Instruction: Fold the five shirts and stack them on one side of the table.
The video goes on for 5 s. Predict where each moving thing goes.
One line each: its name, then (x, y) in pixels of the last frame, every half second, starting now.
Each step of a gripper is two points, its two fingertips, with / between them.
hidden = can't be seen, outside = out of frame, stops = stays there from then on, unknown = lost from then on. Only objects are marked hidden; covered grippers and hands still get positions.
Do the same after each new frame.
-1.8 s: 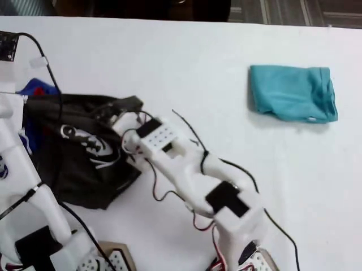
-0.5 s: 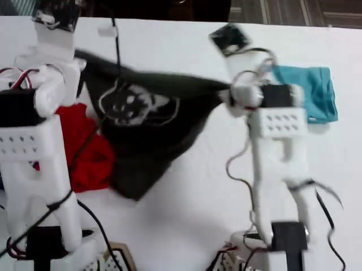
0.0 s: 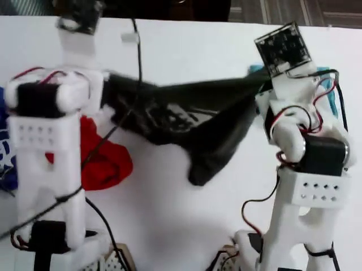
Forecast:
black printed T-shirt: (186, 120) (167, 145) (165, 161) (159, 165) (153, 168) (147, 172) (152, 171) (181, 165) (206, 163) stops
red shirt: (78, 148) (78, 148) (68, 146) (61, 145) (55, 144) (48, 143) (48, 144) (53, 145) (53, 147) (40, 145) (6, 156)
left gripper: (88, 78)/(92, 80) (88, 152)/(92, 155) (59, 169)/(62, 170) (54, 164)/(58, 165) (50, 159)/(53, 160) (45, 155)/(49, 155) (45, 155)/(49, 155) (50, 157)/(53, 158) (48, 164)/(51, 165) (29, 172)/(33, 171) outside
right gripper: (266, 78)/(270, 76) (230, 150)/(234, 147) (249, 159)/(264, 145) (224, 164)/(239, 149) (199, 168)/(215, 154) (174, 173)/(191, 159) (196, 169)/(199, 166) (249, 152)/(253, 152) (268, 147)/(275, 145) (259, 145)/(274, 137) (252, 158)/(269, 147)

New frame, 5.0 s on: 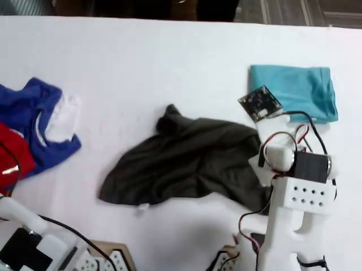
black printed T-shirt: (206, 163) (206, 163) (206, 163) (206, 163) (206, 163) (205, 162) (205, 161) (209, 157) stops
left gripper: outside outside (26, 148)/(42, 154) (89, 171)/(103, 187) (98, 184)/(111, 196) (102, 190)/(105, 193) (98, 177)/(101, 180) (106, 147)/(110, 150) (111, 146)/(115, 149) stops
right gripper: (252, 158)/(269, 147) (252, 158)/(269, 147) (252, 158)/(269, 147) (252, 158)/(269, 147) (252, 158)/(269, 147) (251, 158)/(268, 148) (246, 162)/(263, 151) (225, 174)/(242, 163) (232, 162)/(249, 153) (237, 150)/(255, 144) (239, 139)/(256, 135)

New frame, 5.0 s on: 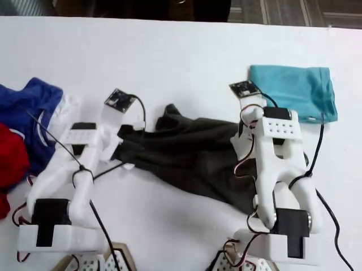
right gripper: (239, 139)/(256, 135) (228, 133)/(246, 126) (230, 138)/(248, 132) (229, 145)/(247, 138) (232, 129)/(249, 124) (231, 130)/(248, 124) (230, 134)/(247, 129) (232, 137)/(249, 132) (234, 140)/(250, 136) (235, 143)/(250, 139) (237, 145)/(247, 141)

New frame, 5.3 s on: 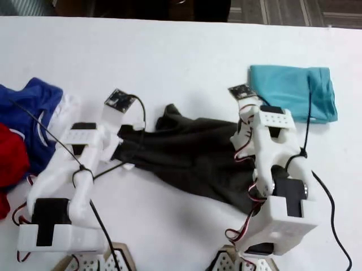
black printed T-shirt: (210, 156) (213, 155) (218, 142) (221, 147) (224, 151) (225, 152) (225, 152) (226, 152) (234, 132) (237, 118) (226, 128)
left gripper: (113, 147)/(116, 150) (113, 147)/(116, 150) (105, 129)/(120, 142) (124, 143)/(133, 159) (144, 156)/(145, 177) (149, 170)/(151, 191) (147, 182)/(149, 190) (150, 168)/(151, 172) (132, 124)/(135, 128) (103, 92)/(106, 95) (75, 86)/(79, 89)
right gripper: (242, 145)/(245, 143) (262, 126)/(266, 125) (280, 107)/(284, 107) (286, 114)/(291, 114) (293, 121)/(297, 121) (295, 121)/(299, 121) (294, 122)/(298, 122) (292, 124)/(297, 124) (320, 90)/(325, 91) (348, 58)/(352, 60) (354, 53)/(359, 55)

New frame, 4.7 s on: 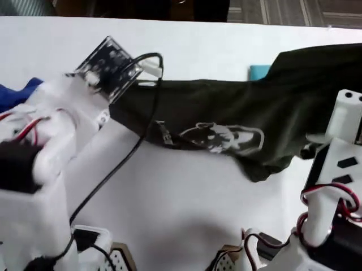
black printed T-shirt: (236, 115) (219, 137) (217, 149) (216, 168) (214, 175) (209, 203) (209, 204) (212, 180) (209, 199) (206, 134) (197, 123)
left gripper: (89, 84)/(93, 86) (65, 87)/(69, 90) (52, 102)/(57, 104) (47, 117)/(53, 120) (50, 125)/(56, 128) (36, 147)/(45, 152) (31, 150)/(42, 155) (33, 137)/(45, 142) (27, 143)/(40, 148) (71, 81)/(76, 83) (96, 54)/(100, 56)
right gripper: (356, 48)/(361, 50) (352, 57)/(358, 59) (354, 81)/(360, 83) (355, 116)/(361, 118) (355, 113)/(361, 114) outside outside (355, 132)/(361, 133) (355, 136)/(361, 137) (354, 19)/(360, 20) (313, 17)/(317, 18)

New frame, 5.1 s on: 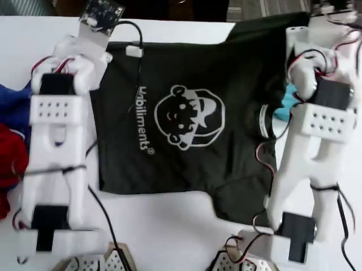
black printed T-shirt: (195, 120) (188, 128) (187, 124) (184, 119) (184, 120) (185, 126) (187, 131) (188, 136) (192, 143) (195, 147) (197, 151)
left gripper: (101, 49)/(105, 51) (114, 56)/(118, 59) (111, 57)/(114, 59) (101, 50)/(105, 53) (105, 59)/(109, 61) (111, 71)/(115, 73) (114, 81)/(118, 83) (113, 94)/(117, 96) (111, 109)/(115, 111) (113, 125)/(117, 127) (110, 141)/(114, 144)
right gripper: (304, 17)/(309, 18) (269, 50)/(273, 50) (265, 25)/(270, 25) (258, 19)/(262, 18) (255, 21)/(259, 20) (251, 38)/(255, 37) (249, 55)/(253, 54) (253, 73)/(258, 72) (267, 90)/(272, 90) (281, 101)/(285, 102) (276, 126)/(280, 126)

